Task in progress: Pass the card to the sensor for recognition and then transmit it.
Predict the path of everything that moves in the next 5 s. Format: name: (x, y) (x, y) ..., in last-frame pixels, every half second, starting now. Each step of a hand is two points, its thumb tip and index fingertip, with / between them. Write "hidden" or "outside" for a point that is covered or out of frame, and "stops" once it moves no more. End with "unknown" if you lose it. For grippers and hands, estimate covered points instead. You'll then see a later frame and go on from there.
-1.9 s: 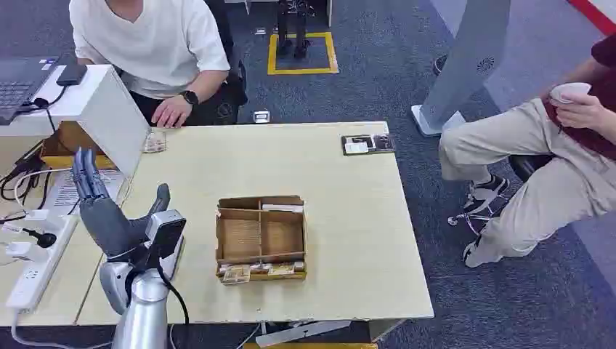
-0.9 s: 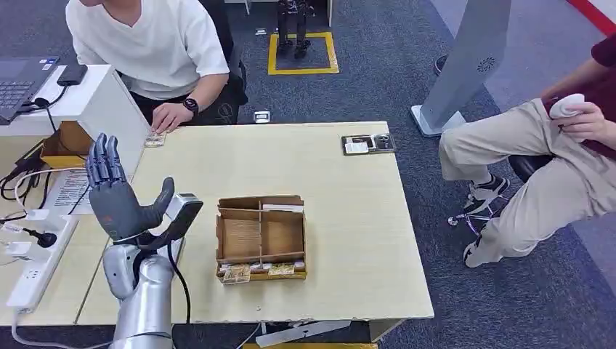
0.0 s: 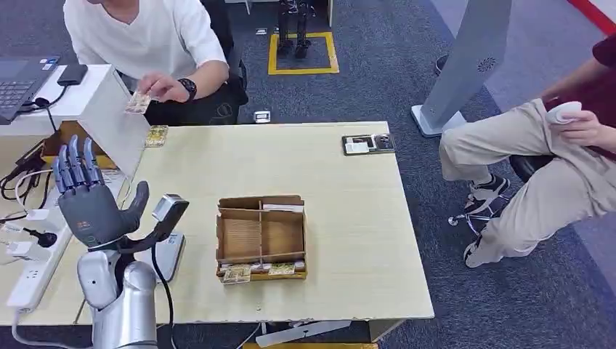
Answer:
pale printed card: (139, 101) (141, 156) (134, 169) (135, 174) (134, 174) (124, 180) (101, 200) (89, 222) (131, 231) (169, 237) (176, 242)
grey card reader: (162, 256) (162, 256) (162, 256) (162, 256) (162, 256) (162, 256) (162, 256) (158, 258) (156, 253) (178, 248) (192, 247)
white rounded device: (564, 113) (564, 113) (559, 111) (555, 111) (564, 133) (579, 168) (575, 185) (559, 185) (551, 182) (547, 181) (544, 181)
robot hand: (143, 182)/(89, 139) (145, 185)/(93, 140) (137, 187)/(114, 161) (132, 183)/(128, 173) (131, 180)/(129, 172) (122, 186)/(119, 178) (97, 208)/(92, 200) (84, 230)/(78, 222) (126, 237)/(122, 229) (162, 243)/(161, 235) (169, 247)/(168, 239)
human hand on the left: (147, 94)/(140, 93) (141, 135)/(135, 140) (138, 147)/(135, 155) (141, 156)/(140, 164) (183, 177)/(184, 188) (208, 193)/(212, 206) (207, 195)/(212, 207) (175, 210)/(177, 230) (148, 220)/(156, 238) (166, 220)/(178, 231) (185, 217)/(197, 223)
human hand on the right: (564, 116)/(551, 127) (563, 117)/(550, 128) (559, 115)/(545, 125) (556, 115)/(541, 124) (566, 137)/(550, 146) (586, 165)/(569, 179) (586, 179)/(570, 195) (570, 183)/(556, 194) (560, 182)/(548, 191) (557, 181)/(545, 190) (553, 180)/(541, 189)

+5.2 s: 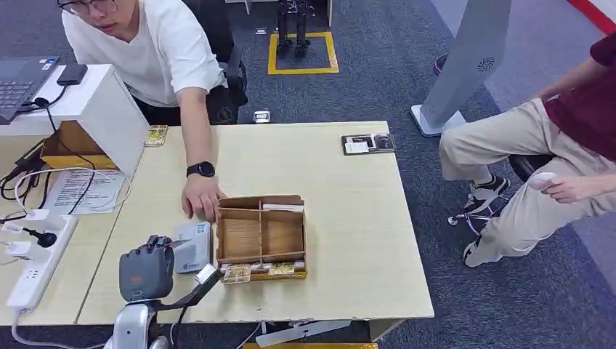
pale printed card: (175, 243) (181, 248) (185, 246) (189, 242) (188, 232) (174, 217) (160, 203) (154, 190) (166, 176) (192, 149) (183, 135)
white rounded device: (543, 181) (540, 182) (539, 179) (544, 168) (553, 143) (544, 132) (535, 121) (535, 112) (555, 104) (598, 102) (614, 106)
robot hand: (169, 248)/(168, 240) (174, 253)/(174, 244) (180, 253)/(180, 244) (187, 251)/(186, 242) (185, 241)/(184, 232) (169, 227)/(167, 218) (153, 212)/(150, 205) (149, 199)/(144, 191) (165, 192)/(149, 173) (181, 200)/(135, 158) (187, 213)/(133, 173)
human hand on the left: (188, 215)/(200, 219) (189, 215)/(200, 220) (189, 213)/(200, 216) (190, 212)/(201, 215) (188, 209)/(197, 213) (176, 200)/(182, 207) (164, 191)/(166, 201) (162, 181)/(162, 191) (177, 167)/(179, 176) (185, 137)/(193, 148) (169, 122)/(177, 138)
human hand on the right: (552, 179)/(539, 188) (549, 180)/(538, 190) (548, 179)/(537, 188) (551, 169)/(541, 178) (557, 147)/(545, 155) (546, 136)/(536, 144) (536, 125)/(526, 133) (534, 115)/(525, 124) (551, 105)/(540, 117) (595, 105)/(582, 113) (612, 110)/(603, 116)

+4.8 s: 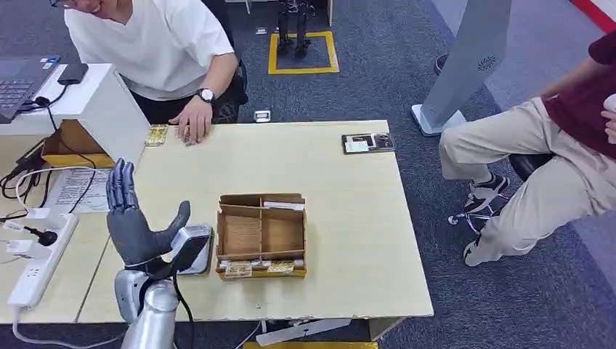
pale printed card: (188, 135) (177, 136) (165, 136) (159, 137) stops
white rounded device: (614, 104) (614, 109) (613, 114) (608, 116) (598, 115) (590, 114) (585, 114) (580, 114) (577, 115) (574, 119) (574, 120)
robot hand: (185, 202)/(130, 163) (190, 230)/(137, 189) (196, 257)/(144, 215) (209, 279)/(169, 236) (226, 290)/(208, 246) (237, 294)/(233, 249) (239, 285)/(239, 241) (242, 276)/(245, 232) (249, 282)/(258, 240) (248, 281)/(254, 259) (239, 277)/(243, 267)
human hand on the left: (171, 121)/(181, 137) (165, 123)/(171, 138) (158, 124)/(160, 140) (154, 125)/(154, 141) stops
human hand on the right: (612, 108)/(603, 114) (612, 114)/(603, 120) (612, 119)/(604, 126) (608, 123)/(597, 130) (598, 117)/(587, 127) (590, 112)/(579, 125) (586, 111)/(574, 124) (581, 110)/(570, 123) (579, 112)/(568, 124) (577, 117)/(566, 127) (577, 119)/(566, 129)

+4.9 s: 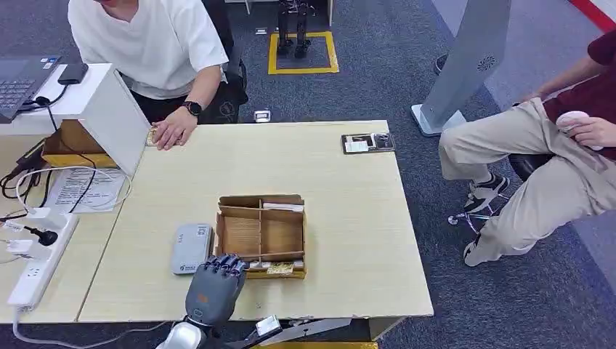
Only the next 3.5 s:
pale printed card: (159, 137) (159, 137) (159, 137) (173, 136) stops
yellow printed card: hidden hidden hidden (191, 227) (195, 165) (195, 142) hidden (159, 117)
white rounded device: (573, 121) (580, 114) (598, 90) (567, 69) (529, 64) (515, 67) (526, 69) (581, 71)
robot hand: (238, 278)/(242, 267) (243, 277)/(246, 267) (245, 273)/(248, 262) (214, 238)/(215, 229) (195, 165)/(193, 156) (193, 146)/(192, 138) (211, 164)/(185, 119) (212, 174)/(176, 126)
human hand on the left: (154, 125)/(154, 141) (154, 125)/(154, 141) (154, 125)/(154, 141) (173, 124)/(175, 143) (180, 144)/(200, 166) (199, 146)/(200, 156) (189, 121)/(190, 130) (165, 110)/(168, 117)
human hand on the right: (576, 121)/(565, 130) (581, 114)/(570, 126) (597, 91)/(579, 102) (564, 70)/(551, 82) (526, 65)/(517, 77) (513, 67)/(503, 81) (522, 67)/(513, 84) (579, 72)/(564, 83)

